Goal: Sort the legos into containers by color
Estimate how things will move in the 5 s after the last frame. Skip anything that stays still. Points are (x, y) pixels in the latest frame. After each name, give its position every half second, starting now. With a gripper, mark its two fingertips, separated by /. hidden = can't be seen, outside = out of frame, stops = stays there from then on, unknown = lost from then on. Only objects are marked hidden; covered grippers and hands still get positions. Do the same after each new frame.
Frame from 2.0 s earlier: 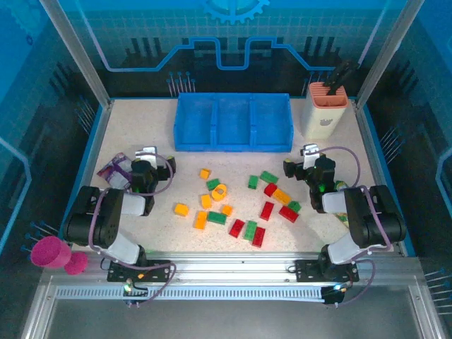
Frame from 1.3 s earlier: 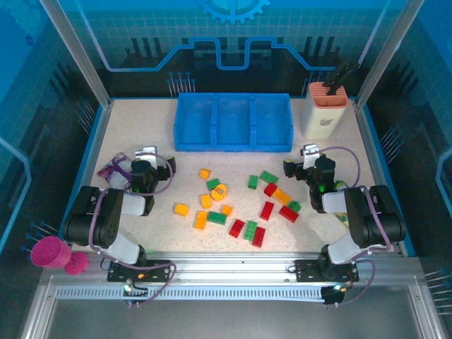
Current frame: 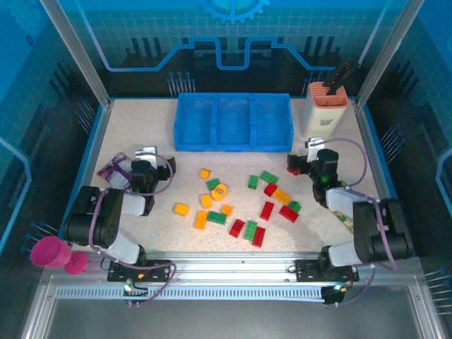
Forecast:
red rectangular brick: hidden (300, 168) (300, 168) (302, 172) (300, 161) (292, 149) (283, 137) (275, 128) stops
robot's left gripper: (145, 159)/(169, 157) (142, 127)/(168, 126) (156, 98)/(184, 104) (161, 100)/(188, 108) (163, 100)/(190, 109) (166, 102)/(193, 110) (164, 100)/(191, 108) (164, 100)/(191, 108) (167, 101)/(193, 110) stops
robot's right gripper: (293, 154)/(317, 151) (305, 134)/(325, 143) (302, 155)/(314, 167) (300, 168)/(308, 176) (303, 167)/(307, 170) (274, 113)/(280, 112) (266, 122)/(273, 121) (268, 126)/(277, 124) (273, 143)/(298, 139) (284, 156)/(306, 160) (286, 163)/(300, 167)

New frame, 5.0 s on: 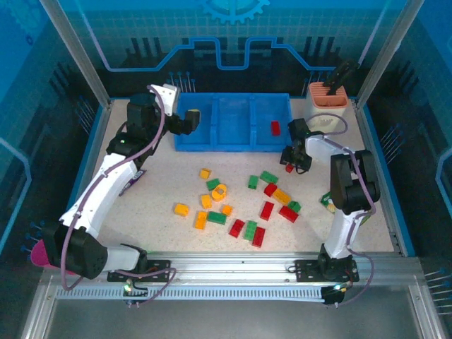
small red brick: (290, 167) (293, 169) hidden hidden (269, 129) stops
robot's left gripper: (170, 103)/(196, 112) (170, 105)/(196, 113) (170, 105)/(196, 113) (169, 104)/(195, 112) (169, 105)/(195, 113) (171, 104)/(197, 112) (172, 105)/(199, 113) (174, 109)/(200, 117) stops
robot's right gripper: (286, 163)/(300, 167) (290, 166)/(296, 168) (280, 135)/(286, 135) (268, 121)/(274, 121) (263, 123)/(270, 122) (266, 125)/(275, 124) (281, 181)/(303, 181) (284, 217)/(308, 223) (280, 211)/(302, 223) (281, 211)/(299, 221) (283, 214)/(297, 220)

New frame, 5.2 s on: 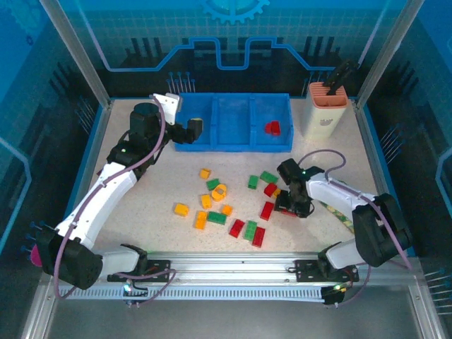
red rectangular brick: (289, 210) hidden hidden hidden hidden hidden (267, 115) (267, 115) (267, 115) hidden hidden
long yellow brick: (281, 196) (281, 196) (281, 196) (281, 196) (281, 196) (281, 196) (281, 196) (282, 196) (284, 196) (274, 169) (259, 139)
robot's left gripper: (172, 112)/(198, 120) (171, 112)/(198, 120) (170, 112)/(196, 120) (170, 111)/(196, 120) (169, 111)/(196, 120) (167, 110)/(194, 118) (163, 108)/(191, 117) (163, 111)/(191, 120) (162, 111)/(190, 120) stops
robot's right gripper: (281, 210)/(295, 214) (265, 149)/(279, 148) (267, 123)/(281, 122) (265, 119)/(279, 117) (262, 118)/(279, 117) (266, 117)/(275, 116) (268, 141)/(279, 139) (273, 189)/(290, 185) (274, 197)/(289, 193) (278, 197)/(285, 195) (251, 128)/(258, 126)

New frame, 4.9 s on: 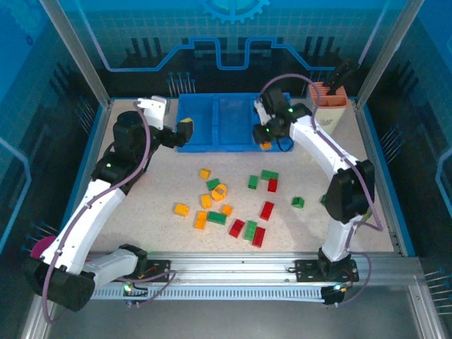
long yellow brick: (264, 142) (239, 128) (237, 131) (240, 131) (240, 131) (240, 131) hidden (241, 131) stops
robot's left gripper: (160, 112)/(188, 120) (158, 115)/(186, 122) (171, 140)/(197, 146) (188, 184)/(212, 189) (196, 199)/(214, 200) (200, 202)/(209, 202) (210, 179)/(218, 180) (228, 125)/(235, 126) (241, 121)/(247, 122) (236, 122)/(246, 123) (228, 101)/(240, 103)
robot's right gripper: (258, 139)/(265, 137) (228, 120)/(234, 118) (227, 130)/(236, 126) (227, 126)/(237, 120) (234, 127)/(246, 121) (236, 130)/(248, 125) (247, 141)/(260, 136) (256, 156)/(271, 152) (238, 169)/(251, 162) (229, 179)/(242, 170) (217, 195)/(231, 182)

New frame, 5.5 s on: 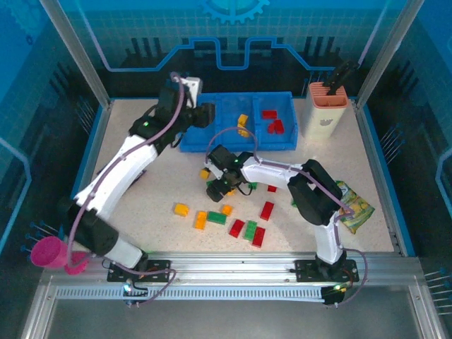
rounded yellow brick: (228, 190) (242, 194) (242, 194) (242, 194) (246, 189) (243, 140) (239, 128) (238, 130) (237, 132) stops
robot's left gripper: (195, 106)/(211, 108) (161, 125)/(180, 125) (161, 130)/(180, 131) (159, 133)/(179, 134) (150, 135)/(171, 135) (137, 142)/(159, 141) (134, 141)/(157, 141) stops
robot's right gripper: (215, 195)/(230, 182) (222, 197)/(236, 183) (231, 189)/(247, 177) (236, 195)/(249, 185) (240, 193)/(246, 190) (239, 129)/(245, 126) (230, 125)/(236, 123) (230, 129)/(239, 126) (229, 143)/(241, 136) (231, 195)/(243, 188) (221, 210)/(236, 205)

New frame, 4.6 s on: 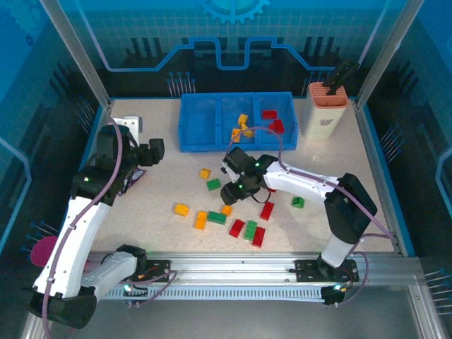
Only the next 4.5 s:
small yellow brick: (227, 210) (227, 210) (229, 210) (236, 204) hidden hidden hidden (244, 130) hidden hidden
robot's left gripper: (132, 142)/(157, 142) (133, 143)/(158, 143) (133, 143)/(158, 143) (133, 144)/(158, 144) (137, 156)/(161, 155) (159, 203)/(178, 197) (167, 213)/(185, 199) (172, 219)/(185, 206) (174, 218)/(186, 206) (176, 215)/(182, 211)
robot's right gripper: (228, 199)/(240, 193) (221, 212)/(236, 207) (220, 211)/(232, 207) (227, 210)/(235, 207) (234, 155)/(241, 152) (231, 128)/(238, 125) (227, 130)/(238, 125) (227, 129)/(237, 122) (226, 122)/(238, 116) (230, 128)/(241, 121)

